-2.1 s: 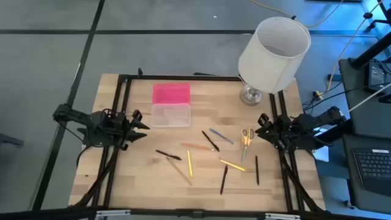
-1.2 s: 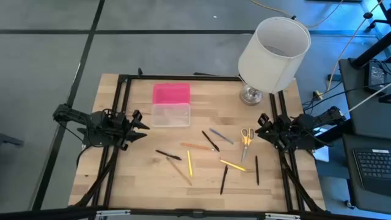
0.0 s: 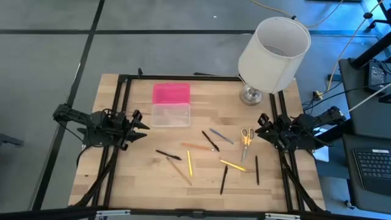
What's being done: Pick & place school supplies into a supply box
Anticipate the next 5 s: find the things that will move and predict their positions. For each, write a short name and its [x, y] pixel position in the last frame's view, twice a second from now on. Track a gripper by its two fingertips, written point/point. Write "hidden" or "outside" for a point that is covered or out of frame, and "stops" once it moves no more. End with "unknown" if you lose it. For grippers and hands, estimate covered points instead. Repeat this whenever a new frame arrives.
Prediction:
black pen: [169, 155] [169, 155] [169, 155] [169, 155] [169, 155] [169, 155] [169, 155] [169, 155] [169, 154] [170, 153] [172, 136]
robot's left gripper: [150, 130]/[147, 135] [150, 130]/[147, 135] [151, 125]/[149, 131] [150, 118]/[148, 123] [168, 139]/[167, 145] [166, 149]/[165, 155] [164, 150]/[162, 156] [163, 151]/[161, 156] [163, 152]/[162, 153] [163, 153]/[163, 154] [172, 137]/[172, 138]
robot's right gripper: [258, 134]/[255, 131] [256, 130]/[254, 127] [256, 130]/[254, 128] [255, 124]/[253, 121] [252, 125]/[251, 123] [251, 126]/[250, 123] stops

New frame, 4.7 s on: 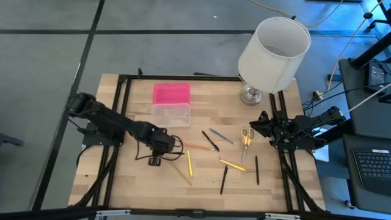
black pen: [170, 152] [173, 125] stops
robot's left gripper: [164, 151]/[164, 152] [167, 125]/[167, 126] [166, 121]/[167, 121] [164, 122]/[165, 123] [165, 122]/[165, 123] [165, 122]/[165, 123] [164, 120]/[164, 123] [163, 118]/[163, 122] [164, 114]/[165, 118] [183, 130]/[182, 134] [195, 141]/[194, 146]

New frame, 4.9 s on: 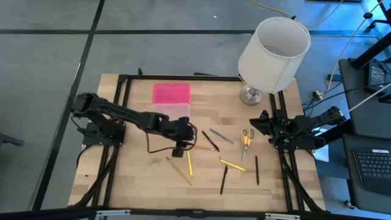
robot's left gripper: [194, 140]/[193, 144] [195, 145]/[195, 150] [194, 145]/[194, 148] [193, 144]/[192, 147] [191, 146]/[191, 148] [191, 147]/[191, 147] [191, 147]/[191, 148] [192, 147]/[192, 148] [193, 147]/[193, 148] [193, 147]/[193, 147] [187, 143]/[187, 144]

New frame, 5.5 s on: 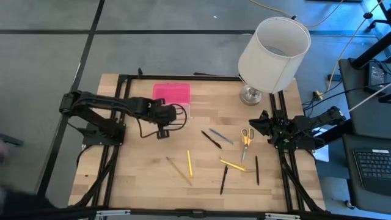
robot's left gripper: [169, 120]/[169, 121] [164, 117]/[164, 117] [166, 118]/[166, 119] [165, 119]/[165, 119] [165, 118]/[165, 120] [168, 115]/[168, 117] [183, 117]/[183, 120] [187, 139]/[187, 142] [193, 142]/[193, 145] stops
robot's right gripper: [250, 123]/[249, 121] [250, 123]/[249, 121] [250, 121]/[249, 119] [250, 121]/[249, 119] [250, 121]/[249, 119] [250, 121]/[249, 120] [252, 128]/[249, 123] [250, 131]/[248, 124] [237, 142]/[238, 136] [231, 145]/[232, 139] [230, 145]/[232, 140]

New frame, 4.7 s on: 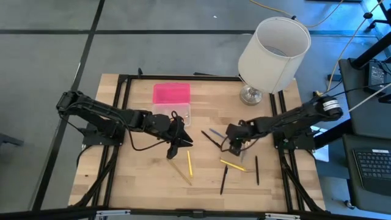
blue pen: [221, 136] [221, 136] [221, 136] [219, 143] [218, 145] [218, 145] [218, 145] [218, 145] [218, 145] [222, 143] [226, 141]
robot's right gripper: [230, 144]/[232, 139] [230, 145]/[233, 140] [232, 143]/[232, 142] [232, 143]/[232, 142] [226, 145]/[226, 144] [218, 145]/[221, 140] [215, 140]/[218, 133] [214, 138]/[217, 133] [213, 141]/[217, 136] [215, 140]/[216, 138] [216, 140]/[217, 139]

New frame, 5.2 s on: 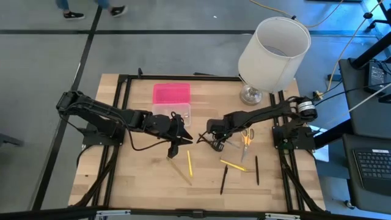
blue pen: [227, 141] [220, 136] [214, 130] [208, 132] [204, 132] [204, 131] [201, 132] [198, 132] [199, 131] [192, 127] [165, 119]
robot's left gripper: [193, 139]/[192, 142] [196, 133]/[197, 136] [203, 130]/[202, 132] [203, 130]/[202, 133] [201, 139]/[199, 142] [201, 137]/[200, 140] [202, 133]/[201, 136] [202, 133]/[201, 136] [202, 134]/[201, 135] [199, 125]/[199, 126] [168, 113]/[169, 114]
robot's right gripper: [217, 138]/[218, 137] [215, 125]/[215, 124] [213, 118]/[213, 116] [205, 125]/[205, 123] [204, 124]/[204, 122] [205, 123]/[204, 121] [201, 124]/[200, 123] [197, 125]/[197, 123] [198, 129]/[197, 126] [209, 131]/[207, 121] [214, 131]/[216, 122]

